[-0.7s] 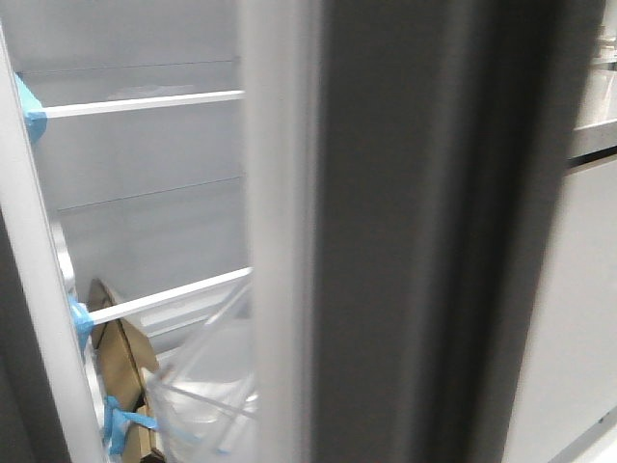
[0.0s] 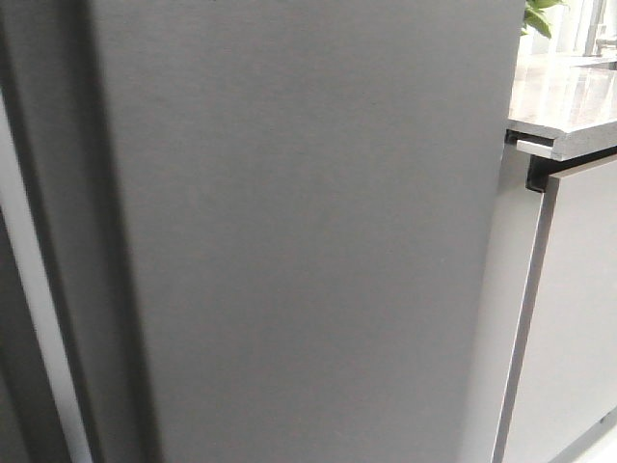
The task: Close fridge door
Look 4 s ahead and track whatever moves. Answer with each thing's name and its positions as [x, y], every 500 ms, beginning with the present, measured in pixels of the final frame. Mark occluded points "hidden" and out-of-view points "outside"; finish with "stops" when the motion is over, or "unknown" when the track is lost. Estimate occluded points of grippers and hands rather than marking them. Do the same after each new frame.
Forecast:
dark gray fridge door: [281, 224] [265, 222] [257, 222] stops

